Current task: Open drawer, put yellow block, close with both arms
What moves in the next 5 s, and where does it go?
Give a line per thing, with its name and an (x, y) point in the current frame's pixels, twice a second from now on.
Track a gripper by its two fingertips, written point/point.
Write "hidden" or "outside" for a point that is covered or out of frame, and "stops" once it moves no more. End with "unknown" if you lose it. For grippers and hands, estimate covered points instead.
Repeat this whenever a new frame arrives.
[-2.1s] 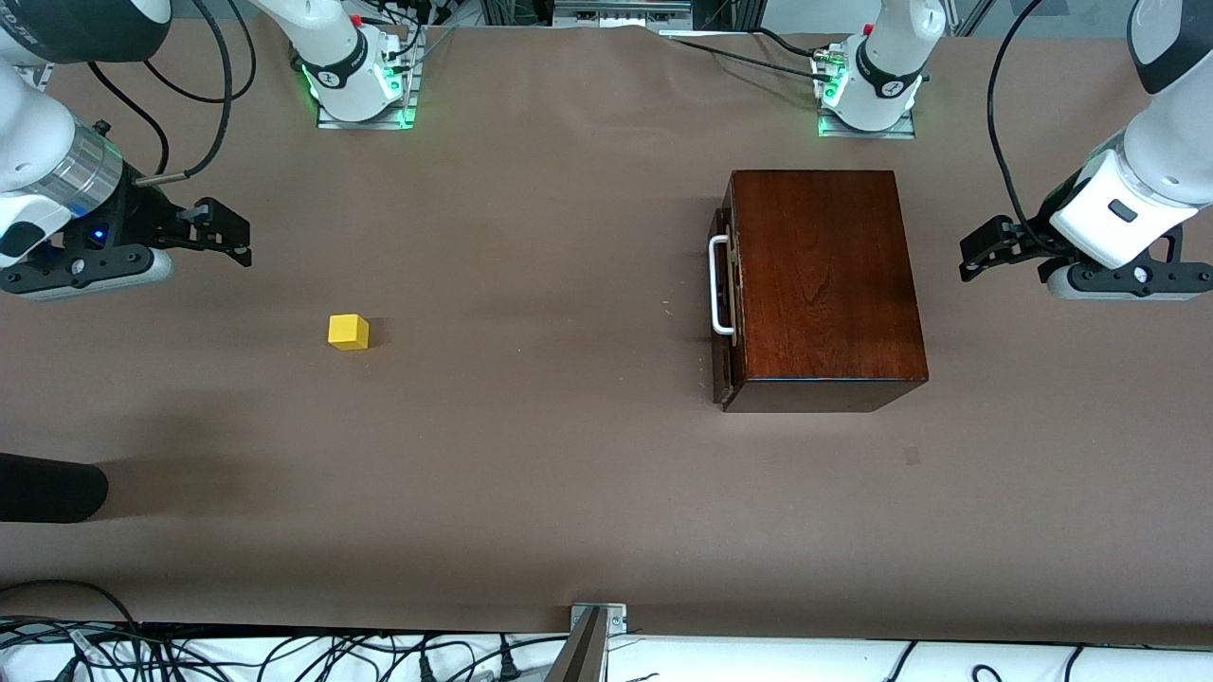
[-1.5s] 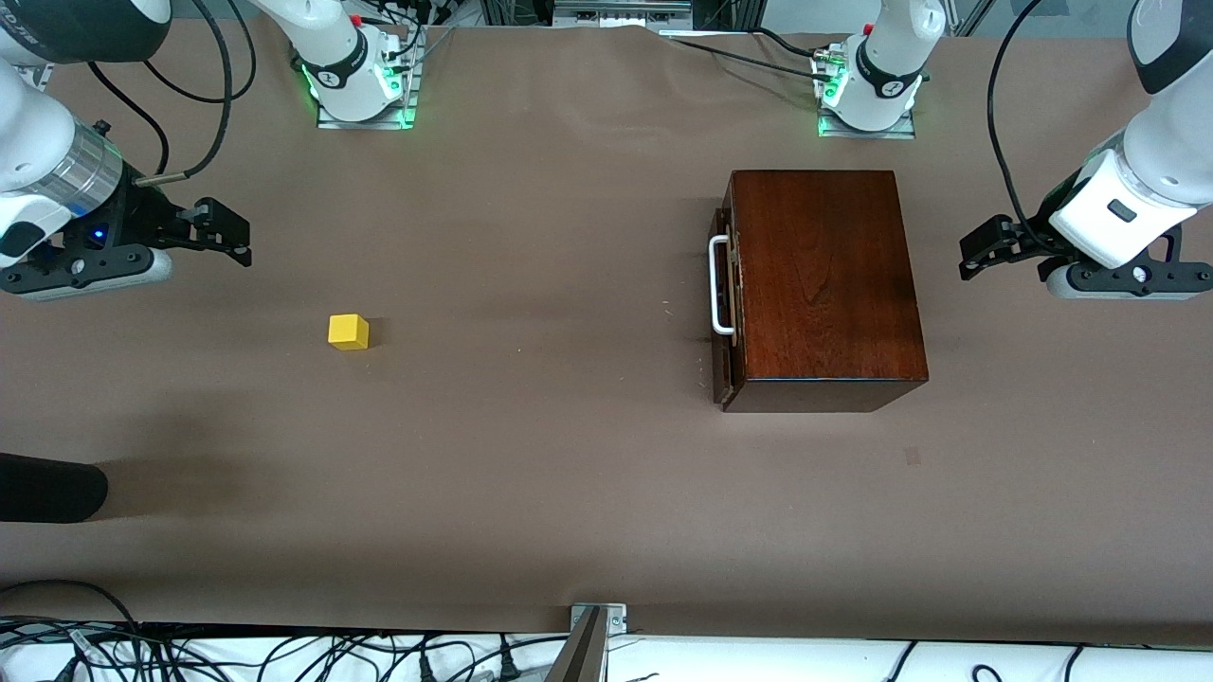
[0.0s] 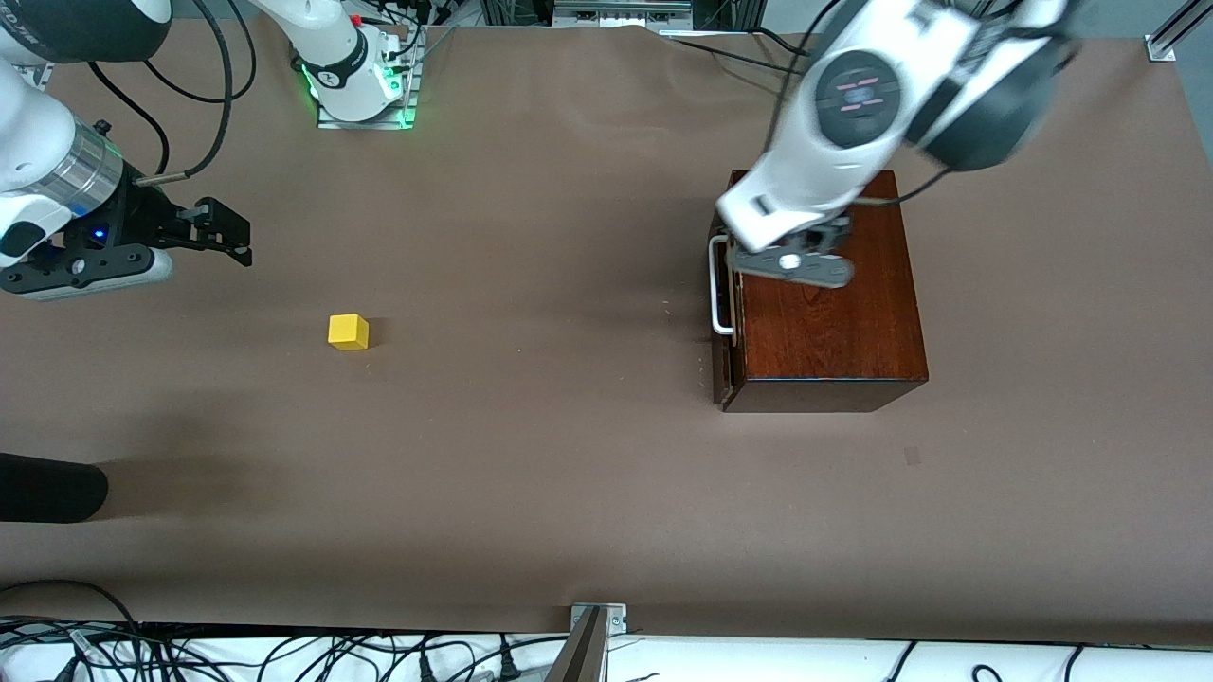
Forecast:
wooden drawer with white handle: (809, 288) (809, 288) (809, 288) (809, 288) (807, 288) (789, 288) (767, 288) (745, 288) (725, 288) stops
robot's left gripper: (738, 229)/(804, 240) (676, 256)/(735, 260) (673, 270)/(729, 271) (672, 274)/(725, 275) (669, 283)/(720, 284) (639, 282)/(690, 283) (613, 284)/(664, 285) (609, 287)/(660, 285) (574, 277)/(626, 276) (575, 234)/(632, 237) (732, 245)/(804, 248)
robot's right gripper: (170, 273)/(246, 260) (170, 273)/(246, 260) (170, 273)/(246, 260) (170, 273)/(246, 260) (171, 273)/(247, 260) (171, 273)/(247, 261) (171, 278)/(247, 265) (179, 294)/(253, 282) (201, 307)/(271, 295) (255, 325)/(316, 314) (294, 338)/(348, 330)

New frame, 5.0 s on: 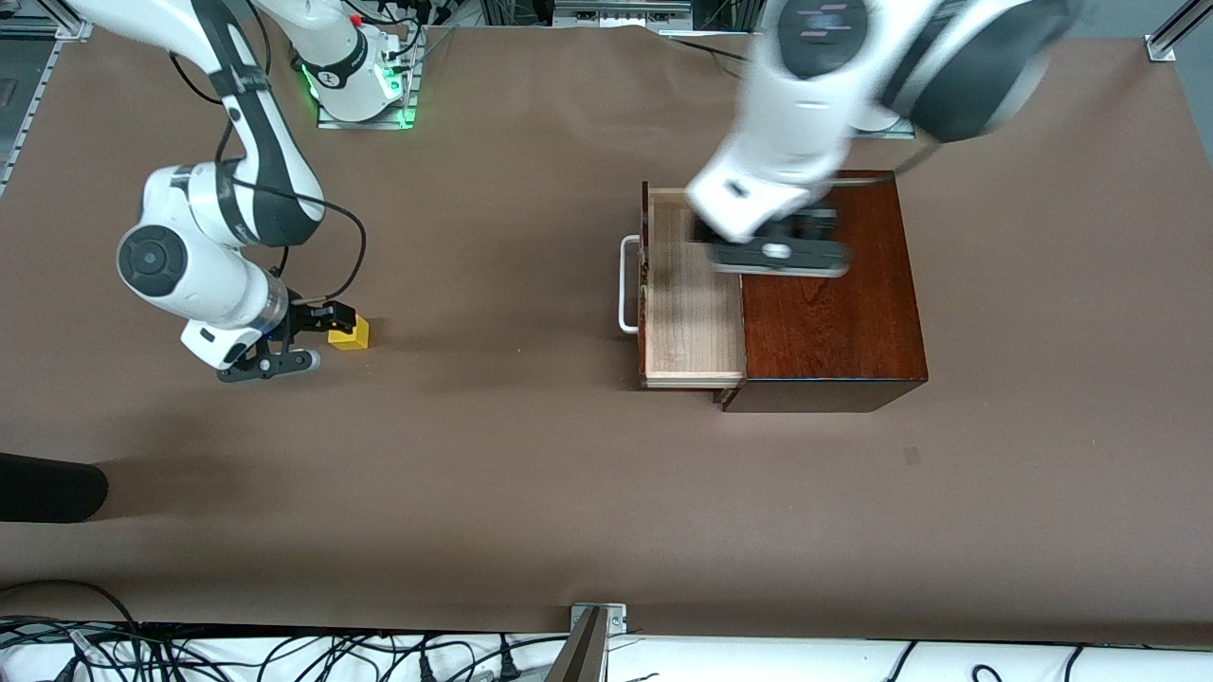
yellow block: (349, 332) (349, 332) (350, 331) (450, 296) (549, 261) (640, 231) (674, 233) (671, 252) (673, 260) stops
robot's left gripper: (722, 245)/(795, 248) (910, 268)/(990, 281) (968, 258)/(1050, 267) (969, 255)/(1049, 257) (964, 246)/(1043, 248) (956, 238)/(1033, 240) (956, 234)/(1034, 237) (956, 233)/(1034, 236) (955, 233)/(1033, 236) (950, 228)/(1028, 232) (943, 220)/(1020, 228)
robot's right gripper: (293, 338)/(347, 329) (313, 344)/(363, 337) (333, 340)/(364, 337) (334, 345)/(365, 337) (465, 312)/(493, 287) (644, 242)/(655, 214) (680, 251)/(685, 225) (681, 269)/(684, 244) (680, 276)/(681, 251) (678, 280)/(680, 252) (671, 283)/(681, 235)

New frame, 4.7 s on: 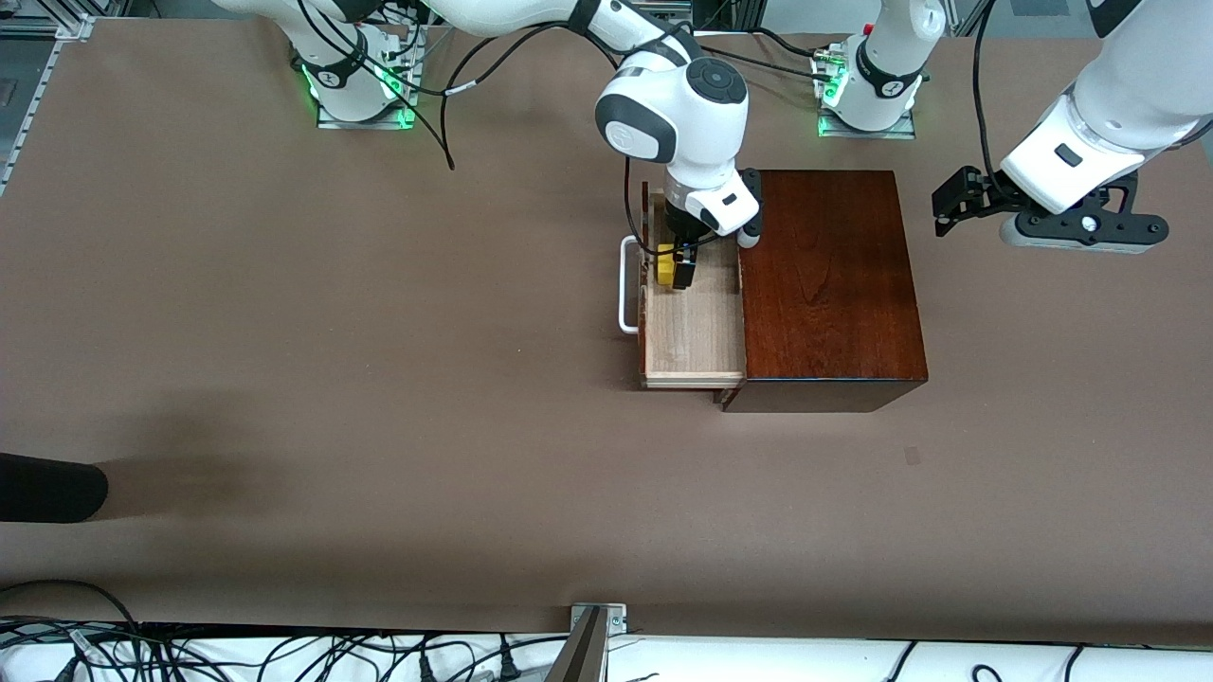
yellow block: (673, 263) (673, 263) (673, 263) (673, 263) (673, 263) (673, 263) (688, 263) (711, 263) hidden hidden hidden
wooden drawer with white handle: (720, 288) (720, 288) (720, 288) (720, 288) (720, 288) (720, 288) (736, 288) (770, 288) (801, 288) stops
robot's left gripper: (947, 223)/(1024, 228) (943, 217)/(1020, 230) (923, 171)/(973, 222) (798, 156)/(818, 217) (656, 195)/(662, 252) (601, 229)/(594, 279) (634, 247)/(629, 297) (685, 248)/(684, 300) (704, 252)/(706, 304) (708, 261)/(712, 314) (772, 269)/(798, 329)
robot's right gripper: (680, 285)/(682, 247) (617, 289)/(643, 236) (331, 314)/(400, 260) (181, 255)/(257, 219) (158, 252)/(238, 226) (135, 250)/(220, 230) stops

